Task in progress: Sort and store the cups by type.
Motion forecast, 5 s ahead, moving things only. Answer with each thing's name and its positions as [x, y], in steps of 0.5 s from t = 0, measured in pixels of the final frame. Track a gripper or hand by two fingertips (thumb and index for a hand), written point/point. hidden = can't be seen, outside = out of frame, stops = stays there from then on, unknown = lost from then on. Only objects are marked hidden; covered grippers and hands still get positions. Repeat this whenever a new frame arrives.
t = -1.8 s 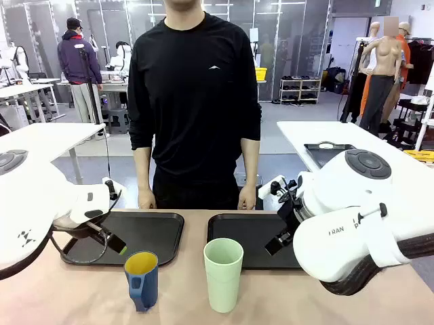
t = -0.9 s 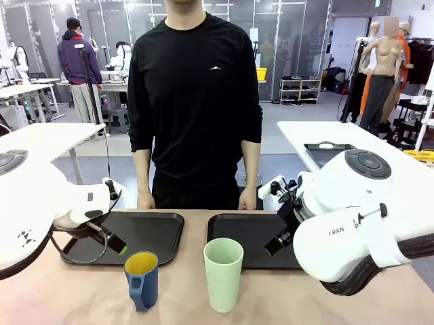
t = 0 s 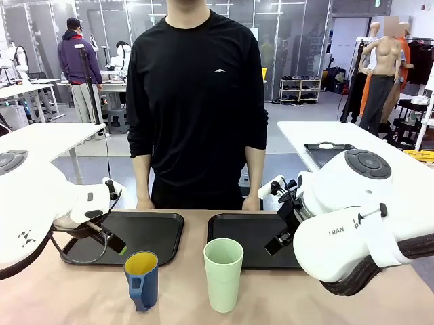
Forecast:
hand on the left: [153, 214]/[147, 217] [154, 213]/[148, 217] [154, 213]/[148, 216] [155, 212]/[148, 216] [154, 211]/[148, 215] [154, 210]/[148, 213] [154, 208]/[148, 212] [151, 207]/[145, 211] [145, 206]/[139, 210] [142, 206]/[136, 210] [147, 207]/[141, 211]
hand on the right: [243, 214]/[249, 217] [242, 213]/[248, 217] [241, 213]/[247, 216] [240, 212]/[246, 216] [235, 210]/[242, 213] [227, 203]/[233, 206] [218, 195]/[225, 200] [210, 188]/[219, 198] [203, 181]/[217, 199] [198, 179]/[215, 202] [201, 185]/[217, 208]
robot's left gripper: [122, 249]/[101, 234] [124, 234]/[100, 221] [122, 204]/[92, 195] [125, 205]/[95, 195] [82, 198]/[51, 191] [58, 223]/[28, 222] [67, 226]/[37, 225] stops
robot's right gripper: [294, 233]/[271, 250] [297, 221]/[273, 238] [310, 189]/[277, 206] [311, 185]/[277, 204] [353, 175]/[321, 192] [374, 216]/[345, 226] [373, 219]/[344, 228] stops

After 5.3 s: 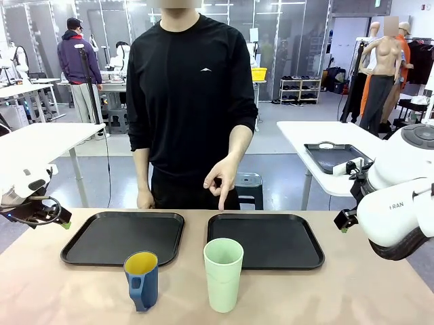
robot's right gripper: [373, 219]/[344, 229] [359, 213]/[334, 228] [350, 206]/[338, 232] [340, 208]/[348, 239] [341, 208]/[349, 239] [320, 220]/[330, 251] [285, 234]/[293, 265] [272, 236]/[274, 267] [268, 237]/[272, 266] [264, 242]/[268, 271] [243, 250]/[250, 278]

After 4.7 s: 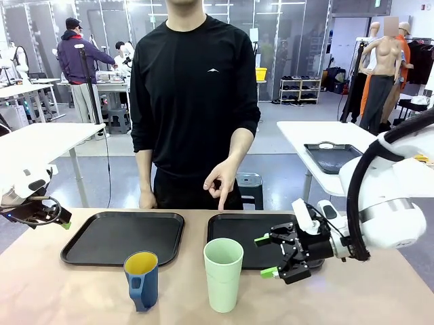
light green cup: [223, 274] [223, 274] [223, 274] [223, 274] [223, 274] [223, 274] [222, 274] [222, 275] [222, 270] [220, 258] [220, 254]
hand on the right: [205, 188]/[220, 211] [204, 190]/[219, 214] [203, 190]/[218, 214] [204, 190]/[219, 213] [204, 190]/[219, 212] [204, 190]/[219, 213] [205, 190]/[219, 214] [210, 187]/[220, 201] [229, 199]/[235, 203] [238, 209]/[245, 210] [237, 209]/[244, 210]
robot's right gripper: [256, 245]/[261, 274] [238, 253]/[244, 281] [230, 257]/[238, 285] [226, 263]/[235, 291] [220, 267]/[230, 294] [215, 265]/[226, 293] [211, 270]/[221, 295] [210, 279]/[216, 292] [210, 272]/[222, 296] [207, 251]/[218, 278] [206, 250]/[218, 277]

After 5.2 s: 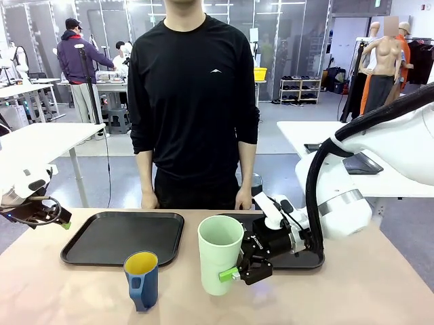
light green cup: [220, 254] [220, 254] [220, 254] [220, 254] [221, 253] [246, 230] [266, 205] [268, 204] [267, 210] [265, 216] [264, 219]
hand on the left: [159, 209]/[153, 213] [158, 208]/[152, 211] [157, 207]/[151, 210] [149, 206]/[144, 209] [148, 207]/[143, 209] [155, 206]/[150, 209] stops
hand on the right: [236, 209]/[244, 210] [215, 193]/[222, 198] [218, 169]/[230, 194] [212, 176]/[227, 200] stops
robot's right gripper: [206, 250]/[218, 277] [206, 250]/[218, 277] [206, 250]/[218, 277] [206, 250]/[218, 277] [208, 249]/[219, 276] [237, 224]/[245, 246] [262, 198]/[266, 213] [262, 196]/[265, 211] [261, 207]/[264, 220] [259, 214]/[261, 227] [259, 217]/[260, 230]

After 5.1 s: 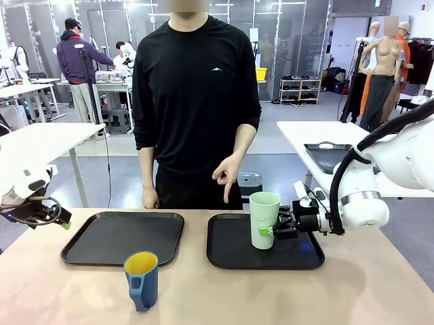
hand on the left: [159, 207]/[153, 209] [159, 207]/[153, 209] [158, 207]/[153, 210] [158, 207]/[153, 210] [158, 207]/[153, 211] [159, 208]/[153, 211] [160, 208]/[154, 211] [160, 208]/[155, 211] [160, 208]/[155, 211] [153, 175]/[144, 174] [147, 153]/[134, 163]
hand on the right: [214, 178]/[226, 202] [214, 178]/[226, 202] [214, 179]/[226, 203] [216, 185]/[225, 204] [227, 200]/[234, 202] [240, 208]/[247, 207] stops
robot's right gripper: [259, 217]/[260, 230] [261, 216]/[261, 230] [261, 216]/[262, 231] [262, 218]/[263, 232] [268, 220]/[268, 234] [284, 222]/[285, 236] [296, 219]/[296, 233] [296, 219]/[296, 233] [296, 219]/[296, 233] [310, 221]/[310, 239] [333, 233]/[331, 256]

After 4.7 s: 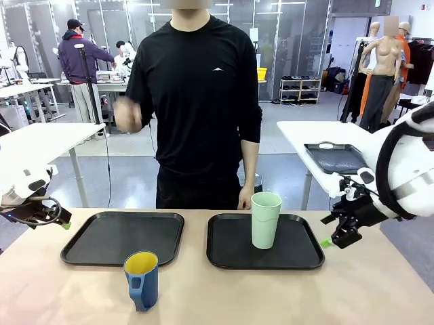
hand on the left: [136, 112]/[122, 102] [155, 181]/[142, 203] [157, 195]/[141, 222] [159, 197]/[143, 224] [161, 198]/[145, 224] [164, 198]/[147, 224] stops
hand on the right: [239, 209]/[246, 209] [238, 205]/[244, 205] [239, 196]/[242, 194] [241, 202]/[245, 201] [245, 207]/[250, 207] stops
robot's left gripper: [67, 226]/[38, 225] [67, 226]/[38, 225] [67, 226]/[38, 225] [67, 226]/[38, 225] [65, 231]/[38, 226] [40, 254]/[37, 231] [43, 254]/[57, 225] [41, 261]/[58, 232] [41, 262]/[59, 233] [53, 277]/[72, 248] [82, 268]/[96, 238]
robot's right gripper: [323, 223]/[322, 244] [335, 235]/[334, 258] stops

